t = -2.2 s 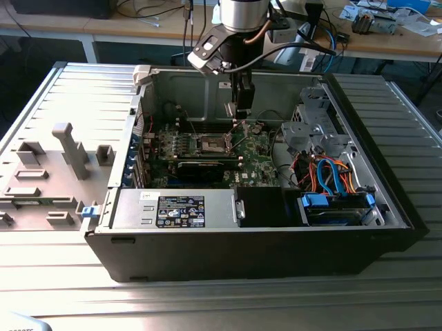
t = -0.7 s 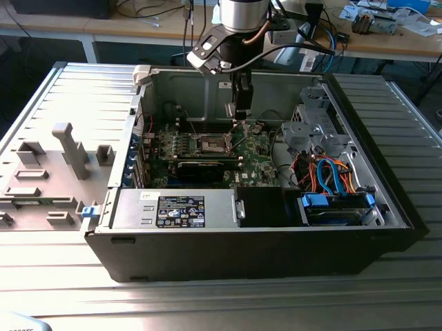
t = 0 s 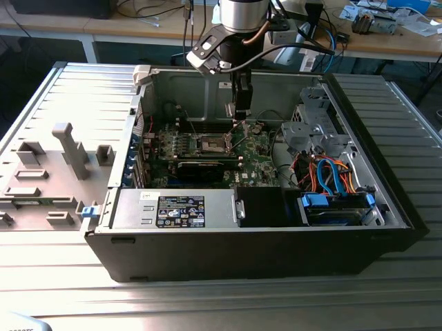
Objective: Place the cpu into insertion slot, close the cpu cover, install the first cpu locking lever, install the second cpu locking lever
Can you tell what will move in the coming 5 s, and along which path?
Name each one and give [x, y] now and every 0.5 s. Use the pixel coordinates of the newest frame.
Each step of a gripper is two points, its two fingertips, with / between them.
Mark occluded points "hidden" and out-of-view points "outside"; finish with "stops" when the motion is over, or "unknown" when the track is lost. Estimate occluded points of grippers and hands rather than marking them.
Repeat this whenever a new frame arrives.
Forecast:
CPU chip: [236, 110] [236, 110] [236, 110] [235, 111] [235, 111] [234, 112] [234, 113] [233, 116] stops
gripper: [239, 119]/[237, 105] [239, 119]/[237, 105] [239, 119]/[237, 105] [239, 119]/[237, 105] [237, 120]/[236, 106] [237, 120]/[235, 107] [236, 122]/[235, 108] [235, 124]/[234, 110] [235, 127]/[233, 113] stops

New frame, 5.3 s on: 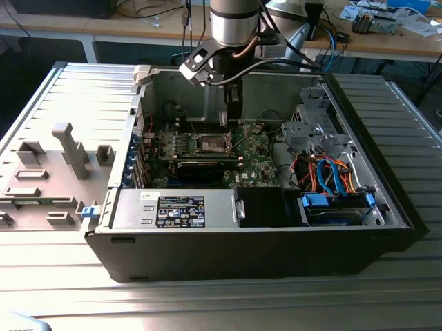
CPU chip: [230, 119] [228, 120] [227, 121] [227, 122] [226, 122] [226, 123] [225, 124] stops
gripper: [232, 127]/[231, 113] [231, 128]/[229, 114] [230, 129]/[228, 116] [229, 131]/[228, 117] [229, 131]/[228, 117] [228, 132]/[227, 118] [227, 133]/[226, 120] stops

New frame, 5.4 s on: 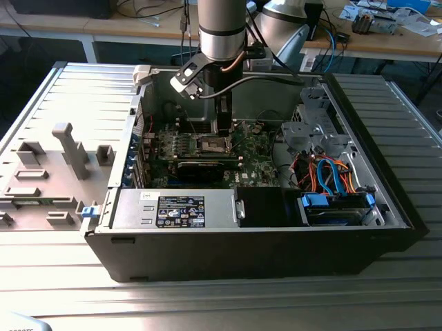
CPU chip: [221, 127] [221, 130] [220, 132] [220, 133] stops

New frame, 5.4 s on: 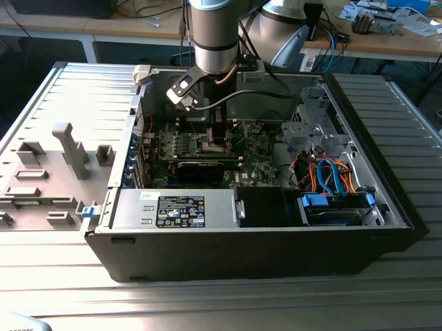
gripper: [219, 143]/[218, 129] [219, 143]/[218, 130] [218, 144]/[218, 130] [218, 144]/[218, 131] [218, 145]/[217, 131] [217, 145]/[216, 132] [216, 148]/[215, 134] [215, 149]/[214, 136] stops

